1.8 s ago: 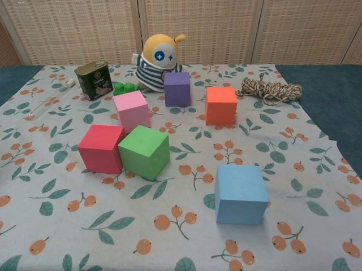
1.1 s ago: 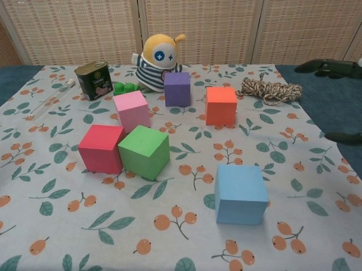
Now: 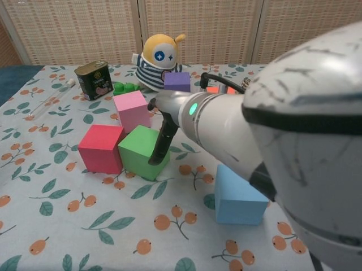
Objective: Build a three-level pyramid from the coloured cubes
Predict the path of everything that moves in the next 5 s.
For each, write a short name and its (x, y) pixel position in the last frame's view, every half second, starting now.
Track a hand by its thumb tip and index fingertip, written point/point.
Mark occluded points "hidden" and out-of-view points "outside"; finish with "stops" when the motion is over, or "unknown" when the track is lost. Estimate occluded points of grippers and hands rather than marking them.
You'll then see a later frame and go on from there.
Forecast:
right robot hand: (150, 163)/(149, 109) (148, 166)/(152, 123) (143, 166)/(149, 129) (144, 163)/(146, 128) (144, 166)/(143, 131) (143, 164)/(141, 129) (144, 161)/(140, 125) (145, 162)/(139, 123) (167, 142)/(156, 100) (188, 145)/(173, 121) (191, 154)/(173, 139)

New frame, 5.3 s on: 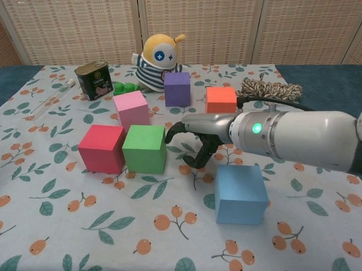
green cube: (145, 149) (137, 150) stops
light blue cube: (240, 195) (240, 195) (240, 195) (240, 195) (240, 195) (239, 191) (234, 177) (219, 142) (190, 145) (180, 150) (176, 150)
right robot hand: (184, 158)/(167, 142) (176, 162)/(159, 147) (199, 161)/(172, 131) (242, 167)/(199, 111) (270, 212)/(227, 149) (254, 212)/(227, 163) (243, 194)/(227, 150) (226, 158)/(215, 117) (196, 159)/(188, 122) (185, 162)/(179, 127) (183, 161)/(175, 126)

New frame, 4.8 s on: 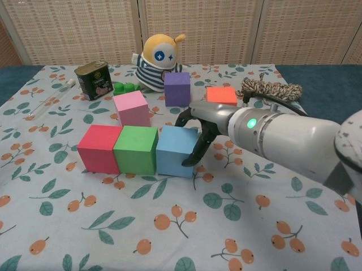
light blue cube: (177, 151) (175, 146) (174, 145) (175, 148) (175, 148) (175, 148) (172, 149) stops
right robot hand: (183, 164)/(176, 129) (183, 154)/(174, 121) (184, 153)/(173, 117) (191, 158)/(176, 112) (236, 145)/(216, 117) (222, 168)/(202, 143) (215, 173)/(195, 149) (212, 176)/(191, 152) (250, 162)/(221, 127) outside outside
left robot hand: outside outside outside outside outside outside outside outside (0, 116)/(5, 58) (44, 116)/(59, 64) (110, 117)/(126, 74)

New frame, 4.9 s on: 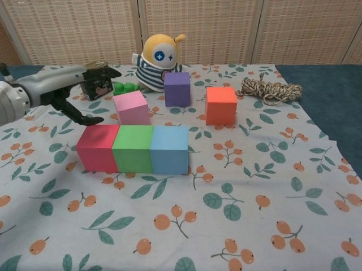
pink cube: (132, 112) (132, 112) (132, 112) (130, 107) (129, 100) (125, 88) (100, 102) (111, 113) (114, 116) (113, 120) (114, 120)
left robot hand: (103, 119)/(120, 75) (137, 109)/(147, 68) (134, 122)/(144, 85) (131, 115)/(143, 77) (129, 106)/(142, 65) (121, 94)/(140, 46) (93, 111)/(122, 55) (104, 123)/(135, 68) (108, 127)/(141, 75) (107, 130)/(141, 80) (107, 131)/(143, 80)

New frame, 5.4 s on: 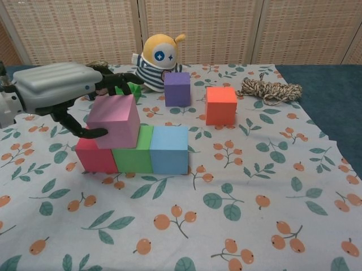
orange cube: (221, 106) (221, 106) (221, 106) (221, 106) (221, 106) (221, 106) (221, 106) (221, 106) (219, 103) (211, 87) (190, 80)
right robot hand: outside outside outside outside outside outside (280, 98)/(259, 64) (250, 106)/(236, 77) (226, 109)/(219, 85) (218, 92)/(211, 67) (200, 84)/(190, 56)
left robot hand: (107, 132)/(144, 82) (105, 130)/(141, 84) (104, 131)/(141, 85) (100, 127)/(138, 79) (59, 112)/(93, 57) outside outside outside outside outside outside

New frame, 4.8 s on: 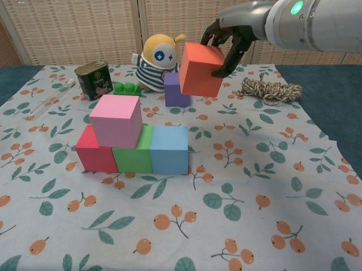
orange cube: (202, 69) (173, 95) (161, 110) (155, 118) (155, 120) (157, 122) stops
right robot hand: (213, 74)/(202, 46) (182, 99)/(172, 69) (169, 115)/(160, 84) (163, 124)/(155, 93) (162, 126)/(155, 95) (165, 128)/(156, 97) (167, 125)/(158, 95) (166, 126)/(155, 93) (170, 128)/(157, 87) (186, 112)/(173, 68) (213, 79)/(201, 38)

